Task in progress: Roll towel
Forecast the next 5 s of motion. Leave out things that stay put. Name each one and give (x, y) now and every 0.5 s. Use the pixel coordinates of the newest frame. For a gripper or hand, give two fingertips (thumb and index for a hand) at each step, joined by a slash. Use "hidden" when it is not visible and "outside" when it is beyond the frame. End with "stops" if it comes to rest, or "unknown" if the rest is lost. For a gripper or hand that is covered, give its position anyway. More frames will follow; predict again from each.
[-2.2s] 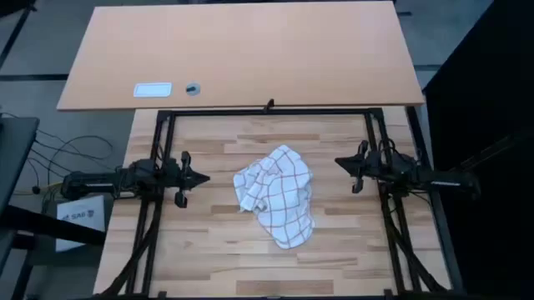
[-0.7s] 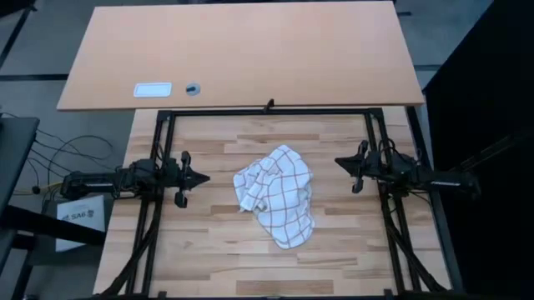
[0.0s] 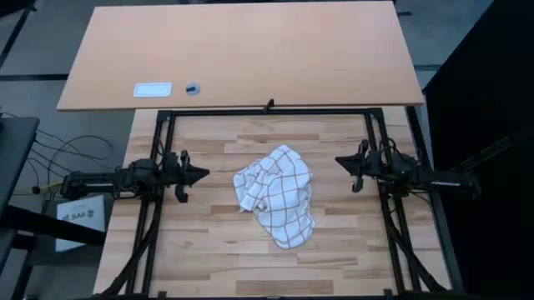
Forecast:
white checked towel: (278, 193) (278, 193) (278, 193) (278, 193) (278, 193) (278, 194) (279, 194) (280, 194) (281, 194) (282, 193) (286, 182)
robot's right gripper: (336, 157)/(336, 157) (339, 145)/(339, 145) (280, 166)/(280, 166) (245, 194)/(245, 188) (244, 205)/(243, 199) (243, 204)/(242, 196) (248, 208)/(247, 197) (251, 203)/(250, 199) (243, 191)/(243, 191) (259, 155)/(259, 155) (297, 131)/(297, 131)

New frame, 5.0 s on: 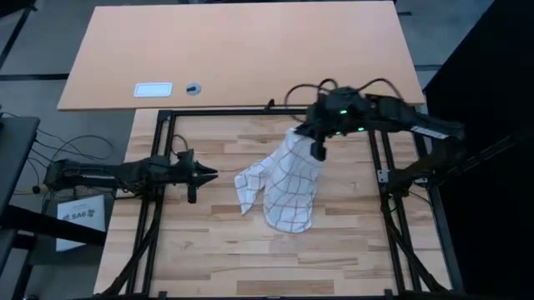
white checked towel: (286, 182) (288, 185) (289, 188) (290, 193) (291, 199) (291, 204) (291, 203) (293, 202) (295, 200) (296, 203) (296, 206)
robot's left gripper: (218, 171)/(219, 175) (238, 169)/(239, 174) (266, 178)/(265, 183) (290, 183)/(289, 188) (292, 190)/(290, 194) (291, 210)/(288, 214) (295, 207)/(290, 214) (299, 215)/(298, 215) (280, 193)/(280, 193) (287, 197)/(287, 197) (308, 194)/(306, 198)
robot's right gripper: (297, 131)/(297, 131) (325, 152)/(325, 152) (321, 160)/(321, 160) (321, 177)/(321, 177) (325, 188)/(325, 188) (323, 184)/(323, 184) (322, 182)/(322, 182) (321, 180)/(321, 180) (326, 179)/(326, 179) (340, 224)/(340, 224) (337, 230)/(337, 230)

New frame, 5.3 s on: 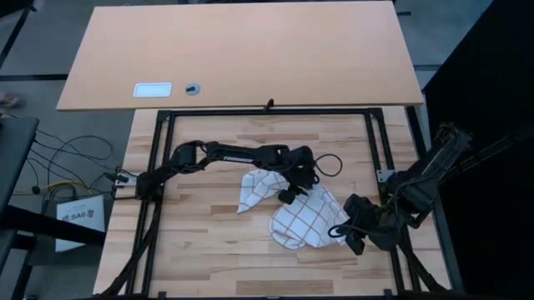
white checked towel: (297, 208) (294, 209) (292, 208) (291, 202) (282, 185) (266, 175) (264, 160) (264, 129) (269, 92) (272, 80) (270, 71)
human hand: outside outside (53, 7)/(52, 15) (112, 4)/(107, 13) (198, 6)/(191, 20) (241, 11)/(236, 23) outside outside outside outside outside
robot's left gripper: (311, 189)/(308, 194) (300, 191)/(298, 194) (295, 196)/(295, 196) (297, 181)/(297, 181) (276, 148)/(276, 148) (248, 148)/(248, 148) (243, 122)/(243, 122) (235, 78)/(235, 78) (235, 41)/(235, 41) (239, 29)/(239, 29) (227, 4)/(227, 4)
robot's right gripper: (338, 230)/(338, 230) (337, 229)/(337, 229) (338, 227)/(338, 227) (335, 218)/(335, 218) (319, 200)/(319, 200) (308, 175)/(308, 175) (309, 136)/(309, 136) (319, 96)/(319, 96) (332, 65)/(332, 65) (333, 51)/(333, 51) (341, 40)/(341, 40)

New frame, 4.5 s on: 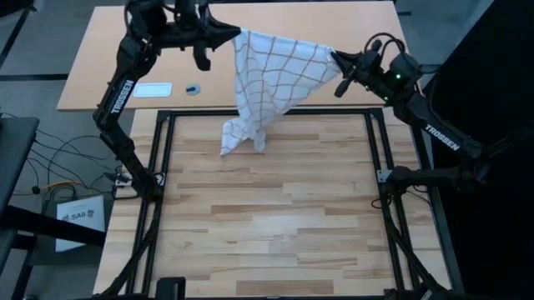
white checked towel: (272, 80) (270, 71) (287, 85) (313, 117) (305, 137) (290, 175) (295, 190) stops
robot's left gripper: (239, 29)/(239, 29) (227, 4)/(227, 4) outside (234, 41)/(234, 41) (247, 75)/(247, 75) (251, 85)/(251, 85) (259, 136)/(259, 136) (260, 143)/(260, 143) stops
robot's right gripper: (333, 51)/(333, 51) (341, 40)/(341, 40) (352, 29)/(352, 29) (328, 61)/(328, 61) (300, 139)/(300, 139) (312, 186)/(310, 180) (306, 151)/(309, 144) (290, 144)/(294, 140) (293, 146)/(297, 142) (294, 143)/(299, 139) (296, 142)/(297, 142)

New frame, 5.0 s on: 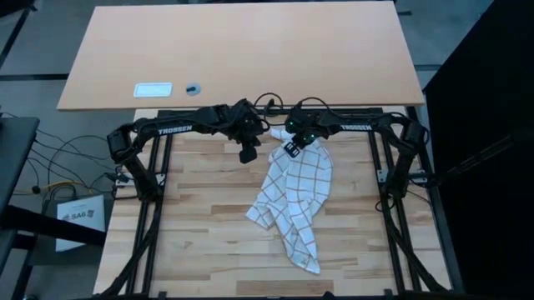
white checked towel: (295, 190) (295, 190) (295, 190) (295, 190) (297, 185) (306, 181) (315, 181) (315, 181) (315, 181) (307, 182) (286, 182)
robot's left gripper: (260, 145)/(260, 145) (260, 147)/(260, 147) (260, 149)/(260, 149) (260, 149)/(260, 149) (260, 149)/(260, 149) (267, 150)/(267, 150) (282, 152)/(282, 152) (293, 166)/(293, 166) (284, 174)/(284, 174) (266, 188)/(266, 188) (230, 198)/(230, 198)
robot's right gripper: (296, 142)/(297, 142) (296, 145)/(297, 144) (294, 133)/(300, 128) (295, 136)/(299, 133) (302, 124)/(302, 124) (345, 119)/(345, 119) (360, 130)/(364, 127) (338, 140)/(343, 136) (332, 145)/(337, 142) (337, 148)/(342, 145) (338, 144)/(342, 141)

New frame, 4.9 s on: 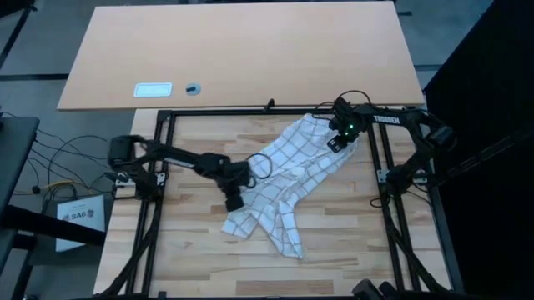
white checked towel: (289, 182) (273, 185) (275, 185) (279, 185) (283, 186) (283, 186) (283, 189) (281, 192) (276, 194) stops
robot's left gripper: (235, 197)/(235, 197) (246, 174)/(246, 174) (247, 174)/(247, 174) (245, 168)/(245, 168) (240, 166)/(240, 166) (248, 170)/(248, 170) (244, 168)/(244, 168) (240, 169)/(240, 169) (231, 183)/(231, 183) (218, 215)/(218, 215) (213, 229)/(213, 229)
robot's right gripper: (340, 146)/(344, 143) (307, 154)/(308, 149) (277, 175)/(280, 171) (287, 193)/(290, 188) (311, 222)/(313, 215) (278, 210)/(281, 205) (281, 223)/(284, 218) (303, 248)/(306, 242) (302, 198)/(306, 193) (297, 170)/(300, 166) (297, 167)/(300, 162)

